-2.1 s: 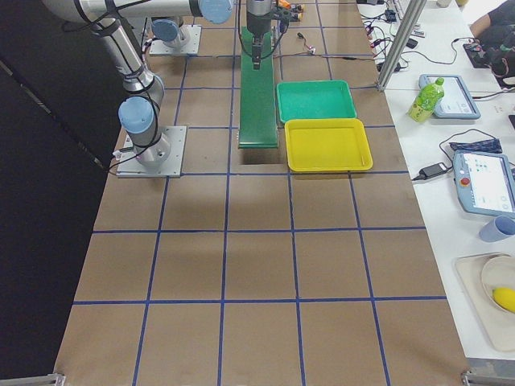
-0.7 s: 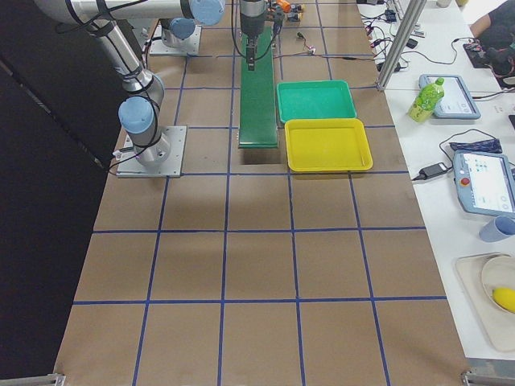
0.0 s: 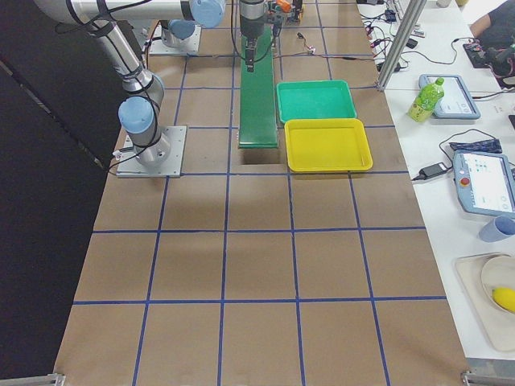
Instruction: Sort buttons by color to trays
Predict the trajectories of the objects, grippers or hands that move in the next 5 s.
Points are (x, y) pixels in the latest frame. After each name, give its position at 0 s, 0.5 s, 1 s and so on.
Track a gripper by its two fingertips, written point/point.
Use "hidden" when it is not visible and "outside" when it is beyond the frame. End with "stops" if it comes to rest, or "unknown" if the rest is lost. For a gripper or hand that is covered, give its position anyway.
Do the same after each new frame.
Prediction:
robot's left gripper: (295, 7)/(298, 15) (294, 15)/(297, 22) (294, 17)/(294, 20) (287, 11)/(288, 14) (265, 22)/(265, 26) (259, 32)/(260, 36) (265, 18)/(268, 27) outside/(287, 8) outside/(304, 4) (301, 5)/(302, 12) (296, 9)/(296, 14)

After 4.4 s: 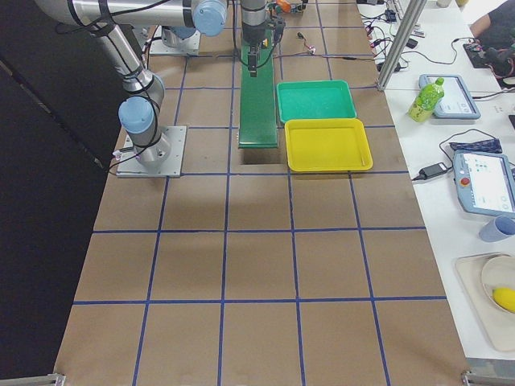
yellow push button: (261, 43) (261, 45) (261, 47) (261, 50) (261, 52) (261, 53) (261, 56) (261, 58) (261, 60) (261, 63) (261, 65)
robot's left gripper: (303, 3)/(304, 11) (296, 9)/(297, 14) (296, 8)/(297, 11) (292, 7)/(293, 11) (271, 18)/(271, 22) (264, 34)/(264, 38) (261, 29)/(262, 38) (274, 8)/(275, 16) outside outside/(287, 6) (291, 6)/(286, 12)
robot's right gripper: (257, 60)/(254, 76) (257, 60)/(253, 76) (257, 61)/(254, 77) (257, 61)/(253, 77) (256, 61)/(253, 77) (256, 61)/(253, 77) (258, 61)/(254, 77) (258, 61)/(255, 77) (260, 62)/(257, 78) (262, 66)/(258, 82) (270, 75)/(266, 90)

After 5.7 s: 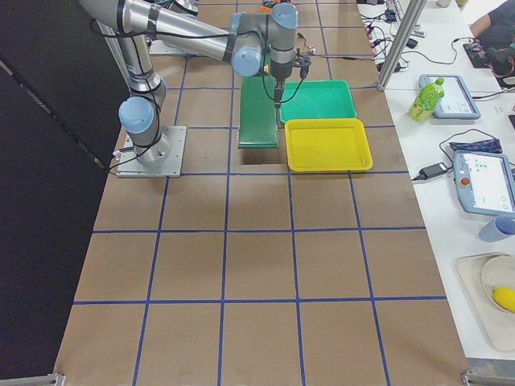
yellow push button: (261, 69) hidden hidden hidden hidden (261, 82) (261, 85) (263, 86) (267, 87) (271, 87) (281, 101)
robot's left gripper: (288, 8)/(284, 12) (289, 5)/(283, 8) (273, 21)/(265, 23) (265, 32)/(256, 35) (267, 31)/(254, 36) (276, 12)/(263, 18) outside outside/(275, 4) (284, 4)/(275, 9) (282, 7)/(273, 11) (281, 8)/(274, 11)
robot's right gripper: (280, 92)/(277, 107) (289, 91)/(287, 108) (287, 74)/(286, 91) (281, 68)/(280, 85) (279, 69)/(277, 86) (275, 71)/(273, 87) (271, 73)/(269, 89) (267, 79)/(264, 94) (265, 87)/(263, 97) (270, 87)/(269, 93) (294, 92)/(293, 97)

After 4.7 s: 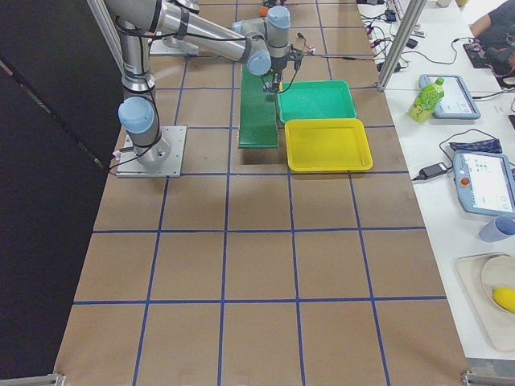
yellow push button: (272, 88) (287, 109) (302, 131) (309, 142) (315, 149) (319, 155) stops
orange cylinder: hidden hidden (254, 53) (255, 55) (255, 57) (255, 59) hidden hidden hidden (257, 70) hidden
robot's left gripper: (282, 7)/(273, 11) (280, 5)/(276, 7) outside (269, 14)/(267, 16) (259, 30)/(259, 34) (263, 34)/(264, 38) (271, 18)/(272, 27) outside/(270, 6) outside/(265, 5) (271, 8)/(264, 14) (271, 12)/(264, 17)
robot's right gripper: (277, 87)/(276, 92) (301, 102)/(300, 108) (311, 132)/(311, 137) (316, 140)/(316, 145) (320, 139)/(321, 148) (318, 131)/(319, 146) (307, 113)/(307, 129) (287, 83)/(288, 99) (277, 77)/(276, 92) (274, 79)/(274, 94) (272, 87)/(271, 102)

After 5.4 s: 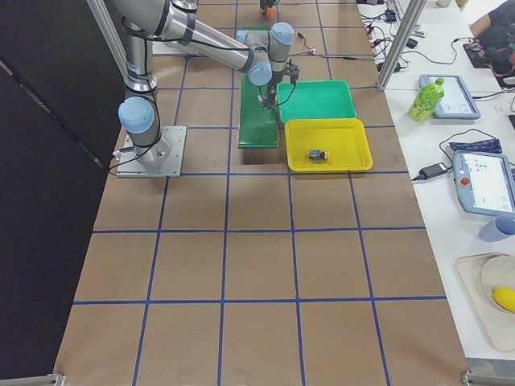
yellow push button: (267, 101) (282, 102) (298, 103) (307, 117) (314, 135) (318, 146) stops
green push button: hidden hidden hidden hidden hidden (259, 61) hidden hidden hidden (259, 73) (260, 75)
orange cylinder: hidden hidden (257, 80) hidden hidden hidden hidden (257, 90) (257, 93) (257, 95) (257, 98)
orange cylinder: (266, 12) (263, 17) (260, 23) (258, 29) (255, 35) (254, 39) hidden hidden hidden (255, 49) (255, 52)
robot's left gripper: (270, 13)/(266, 16) (273, 9)/(267, 12) (265, 21)/(257, 23) (261, 34)/(252, 36) (271, 21)/(256, 26) outside/(268, 1) outside outside (274, 6)/(260, 8) (271, 4)/(266, 5) (274, 1)/(269, 2)
robot's right gripper: (269, 93)/(268, 106) (270, 97)/(270, 104) (293, 97)/(292, 104) (314, 124)/(314, 131) (319, 140)/(318, 147) (321, 137)/(319, 151) (317, 121)/(315, 136) (293, 81)/(290, 97) (275, 65)/(273, 82) (271, 68)/(268, 85) (270, 68)/(267, 85)

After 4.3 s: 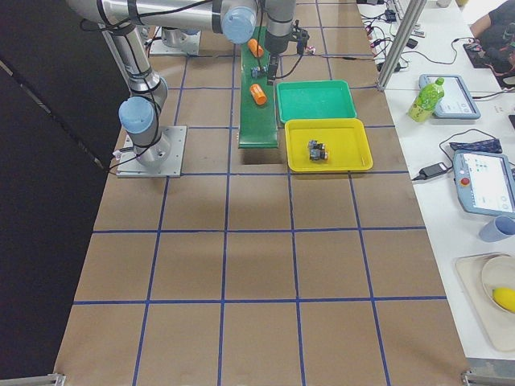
green push button: (259, 72) (259, 74) (260, 77) (260, 79) (260, 82) (260, 84) (260, 87) (260, 90) (260, 93) (260, 96) (260, 98)
orange cylinder: (257, 94) (257, 97) (257, 100) (257, 103) (257, 105) (258, 108) (258, 111) (258, 115) (258, 118) (258, 121) (258, 124)
orange cylinder: (255, 48) (255, 51) (255, 53) (255, 55) (255, 57) (255, 59) (255, 61) (255, 63) (255, 66) (256, 69) hidden
robot's left gripper: (273, 8)/(263, 9) outside/(267, 1) (275, 7)/(269, 8) (266, 29)/(262, 31) (260, 34)/(258, 37) (261, 27)/(259, 35) outside/(271, 2) outside stops
robot's right gripper: (272, 67)/(270, 84) (270, 68)/(268, 85) (268, 67)/(266, 84) (266, 66)/(264, 82) (265, 66)/(263, 82) (262, 66)/(260, 82) (262, 70)/(260, 85) (260, 72)/(260, 87) (257, 76)/(258, 91) (259, 82)/(260, 97) (259, 88)/(260, 102)

